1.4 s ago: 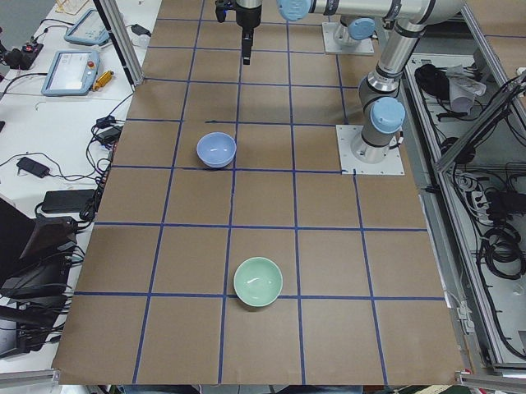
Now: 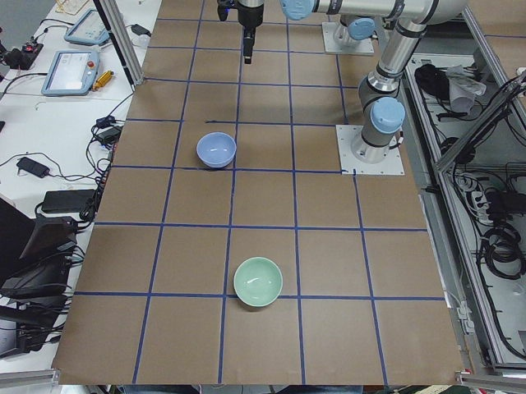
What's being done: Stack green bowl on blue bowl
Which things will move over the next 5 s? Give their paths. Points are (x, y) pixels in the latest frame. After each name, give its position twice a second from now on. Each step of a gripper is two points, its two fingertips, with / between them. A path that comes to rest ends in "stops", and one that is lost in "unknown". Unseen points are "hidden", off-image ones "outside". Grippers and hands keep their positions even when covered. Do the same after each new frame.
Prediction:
black two-finger gripper: (248, 64)/(249, 51) (249, 90)/(256, 74) (249, 117)/(262, 98) (263, 159)/(283, 141) (274, 201)/(301, 188) (275, 231)/(305, 224) (270, 253)/(300, 248) (264, 275)/(295, 272) (264, 285)/(295, 283) (267, 286)/(297, 285) (270, 286)/(297, 285)

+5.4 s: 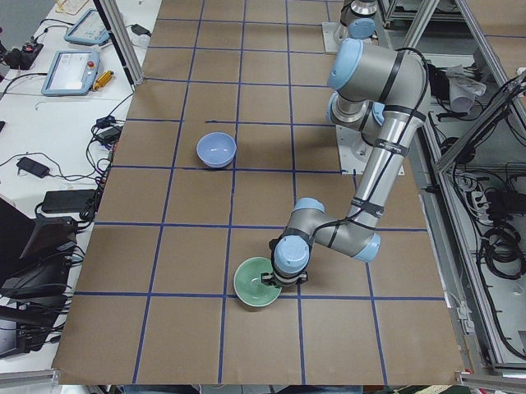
green bowl: (258, 282) (259, 282) (260, 282) (256, 277) (250, 271) (228, 230) (199, 176) (199, 146) (204, 128) (210, 136) (213, 140)
black two-finger gripper: (275, 286)/(289, 285) (277, 285)/(288, 284) (279, 284)/(286, 283) (276, 280)/(282, 279) (272, 273)/(277, 273) (250, 235)/(256, 234) (222, 183)/(228, 183) (219, 151)/(224, 151) (222, 131)/(227, 131) (228, 139)/(233, 139) (225, 132)/(236, 132)

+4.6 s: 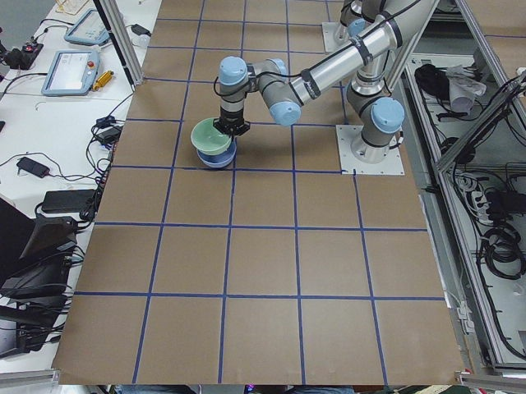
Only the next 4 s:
green bowl: (211, 137) (213, 140) (215, 143) stops
black two-finger gripper: (229, 140)/(234, 140) (224, 131)/(236, 131) (219, 123)/(238, 122) (215, 112)/(240, 109) (220, 84)/(243, 75) (227, 69)/(246, 56) (235, 66)/(247, 51) (243, 64)/(250, 50) (251, 62)/(252, 49)

